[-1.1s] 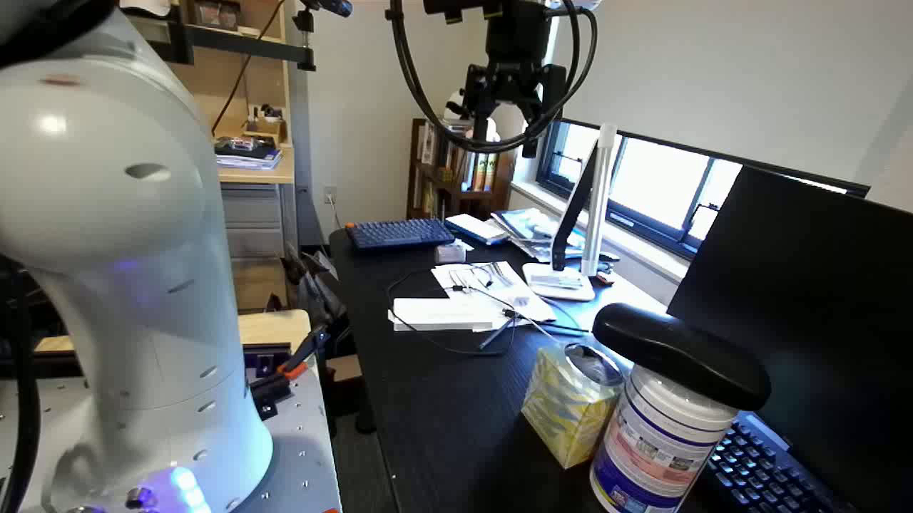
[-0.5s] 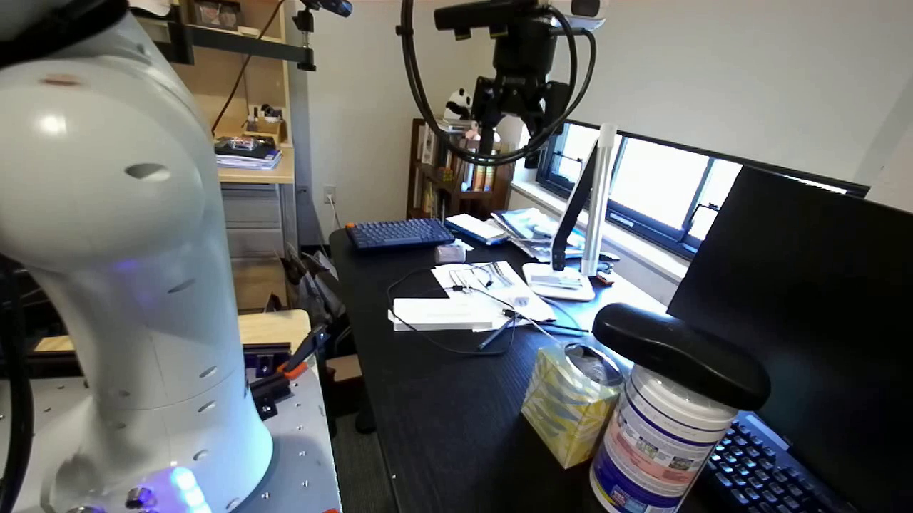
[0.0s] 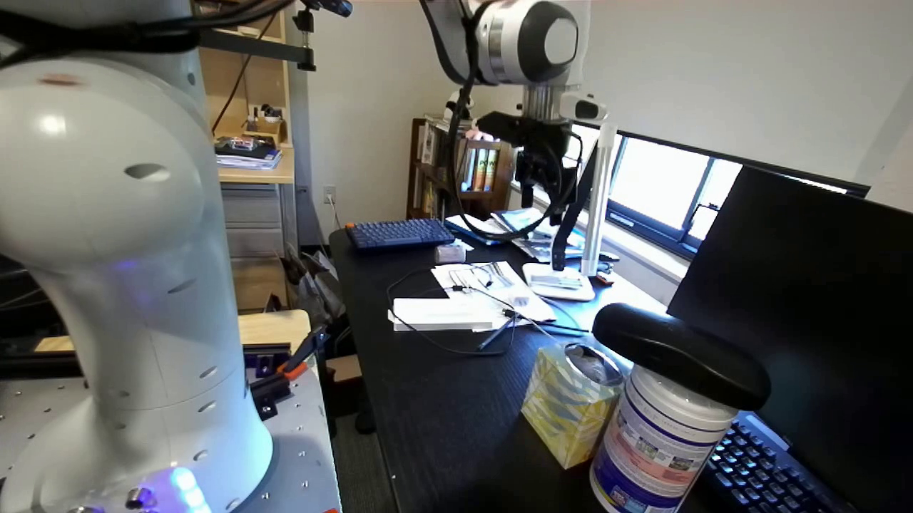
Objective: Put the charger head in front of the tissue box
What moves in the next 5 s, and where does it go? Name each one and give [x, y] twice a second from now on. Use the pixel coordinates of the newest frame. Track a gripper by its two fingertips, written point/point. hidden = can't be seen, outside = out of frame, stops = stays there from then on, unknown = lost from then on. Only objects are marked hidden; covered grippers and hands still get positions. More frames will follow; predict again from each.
white charger head: [519, 296] [519, 296] [519, 296] [519, 296] [519, 296] [519, 296] [519, 295] [519, 292] [518, 274] [511, 279] [501, 310]
gripper: [554, 224]/[528, 208] [546, 258]/[527, 242] [550, 256]/[530, 239] [550, 269]/[532, 252] [535, 289]/[520, 271] [532, 300]/[516, 282] [525, 298]/[513, 284] [526, 295]/[518, 286] [534, 275]/[526, 267] [522, 279]/[511, 272] [506, 326]/[491, 318]

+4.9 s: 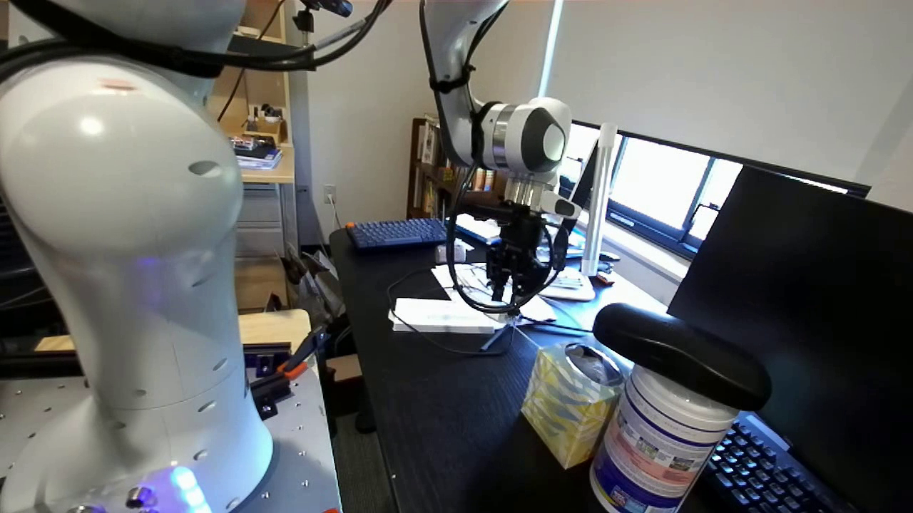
white charger head: [504, 304] [494, 329] [479, 366] [491, 456] [507, 487] [514, 495] [501, 461] [489, 427] stops
flat white box: [444, 315] [436, 325] stops
white wipes canister: [660, 440] [660, 440] [660, 440] [678, 454] [669, 462] [660, 468] [654, 469] stops
black oblong case: [680, 355] [680, 355] [680, 355] [715, 378] [730, 418] [737, 445] [733, 443] stops
gripper: [512, 315]/[497, 307] [507, 328]/[491, 319] [493, 369]/[476, 358] [514, 472]/[493, 451] outside outside/[517, 488] [530, 460]/[509, 438] [504, 431]/[488, 412] [510, 434]/[482, 402] [522, 389]/[496, 354] [530, 334]/[502, 302]

